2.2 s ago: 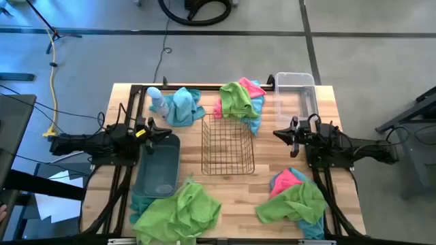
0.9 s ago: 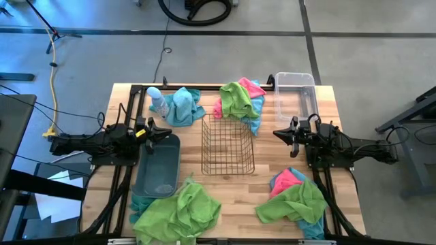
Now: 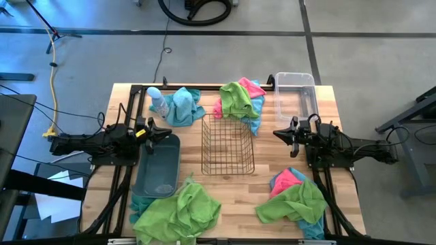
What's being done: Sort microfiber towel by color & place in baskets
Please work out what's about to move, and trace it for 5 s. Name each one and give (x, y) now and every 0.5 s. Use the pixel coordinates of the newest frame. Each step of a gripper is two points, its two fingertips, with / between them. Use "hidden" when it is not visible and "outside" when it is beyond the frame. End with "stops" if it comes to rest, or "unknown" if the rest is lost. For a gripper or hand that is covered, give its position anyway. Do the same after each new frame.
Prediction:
robot's left gripper: (172, 132)/(172, 132) (172, 132)/(172, 132) (172, 132)/(172, 132) (172, 132)/(172, 132) (171, 130)/(171, 130) (163, 120)/(163, 120) (159, 106)/(159, 106) (176, 100)/(176, 100) (177, 100)/(177, 101) (176, 97)/(176, 98) (175, 96)/(176, 97)
robot's right gripper: (273, 132)/(273, 132) (273, 132)/(273, 132) (273, 132)/(273, 132) (277, 123)/(277, 123) (277, 122)/(277, 122) (313, 101)/(313, 101) (296, 91)/(296, 91) (285, 96)/(285, 96) (274, 134)/(275, 130) (292, 165)/(296, 160) (302, 187)/(307, 182)

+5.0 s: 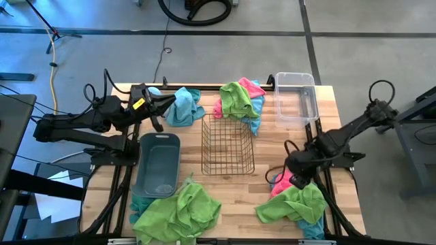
green microfiber towel: (295, 203) (294, 204) (294, 205) (293, 206) (288, 201) (270, 170) (260, 137) (246, 120) (243, 118) (246, 117) (247, 113)
robot's left gripper: (175, 96)/(176, 97) (174, 94)/(175, 95) (174, 94)/(175, 95) (174, 94)/(175, 95) (174, 94)/(175, 95) (174, 94)/(175, 95) (174, 93)/(174, 94) (175, 94)/(175, 95) (179, 104)/(179, 105) (183, 105)/(184, 106) (188, 108)/(188, 110)
robot's right gripper: (302, 187)/(307, 182) (297, 209)/(302, 204) (295, 209)/(300, 203) (294, 208)/(296, 205) (296, 208)/(296, 208) (286, 166)/(286, 166) (273, 127)/(273, 127) (255, 111)/(255, 111) (255, 110)/(255, 110) (260, 104)/(260, 104) (256, 105)/(256, 105)

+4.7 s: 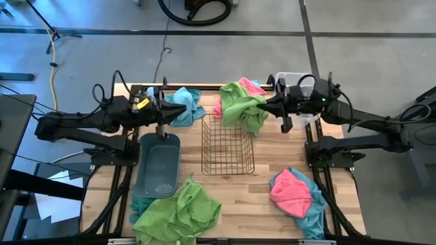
green microfiber towel: (246, 112) (247, 113) (265, 101) (283, 89) (291, 96) (292, 105) stops
robot's right gripper: (257, 105)/(257, 105) (259, 98)/(259, 98) (281, 65)/(281, 65) (302, 68)/(302, 68) (306, 97)/(306, 97) (299, 101)/(299, 101) (293, 100)/(293, 100) (290, 101)/(290, 101) (291, 103)/(291, 103) (295, 108)/(297, 101) (297, 103)/(300, 94)

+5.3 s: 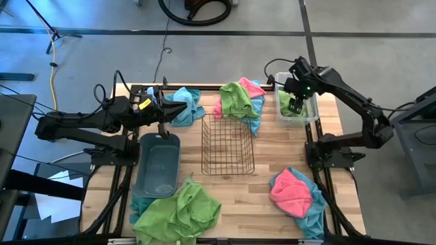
green microfiber towel: (236, 101) (236, 101) (236, 101) (236, 101) (236, 101) (236, 101) (236, 101) (236, 100) (237, 98) (237, 95) (238, 92)
robot's right gripper: (290, 104)/(294, 95) (262, 94)/(267, 87) (245, 86)/(249, 78) (238, 83)/(245, 77) (237, 92)/(244, 87) (239, 101)/(245, 96) (239, 100)/(244, 96) (240, 95)/(240, 95) (233, 78)/(233, 78) (237, 68)/(237, 68) (245, 70)/(245, 70)

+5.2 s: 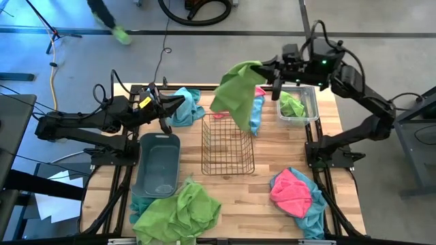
green microfiber towel: (238, 91) (269, 82) (294, 73) (294, 77) (294, 86) (294, 96) (294, 101) stops
robot's right gripper: (253, 67)/(253, 67) (294, 52)/(294, 52) (309, 44)/(309, 44) (319, 52)/(319, 52) (308, 62)/(308, 62) (303, 78)/(303, 78) (297, 82)/(297, 82) (294, 97)/(294, 97) (294, 107)/(294, 107) (294, 105)/(295, 103) (290, 103)/(295, 95)

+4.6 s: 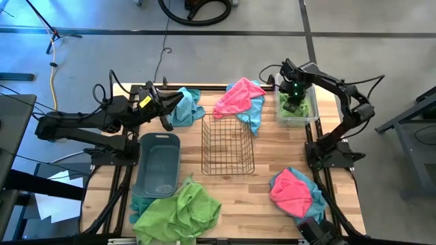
robot's right gripper: (294, 105)/(296, 102) (289, 102)/(295, 94) (282, 89)/(289, 82) (290, 90)/(291, 89) (299, 84)/(299, 84) (293, 85)/(293, 85) (289, 97)/(289, 97) (295, 99)/(295, 99) (294, 106)/(294, 106) (294, 103)/(294, 103) (280, 81)/(280, 81)

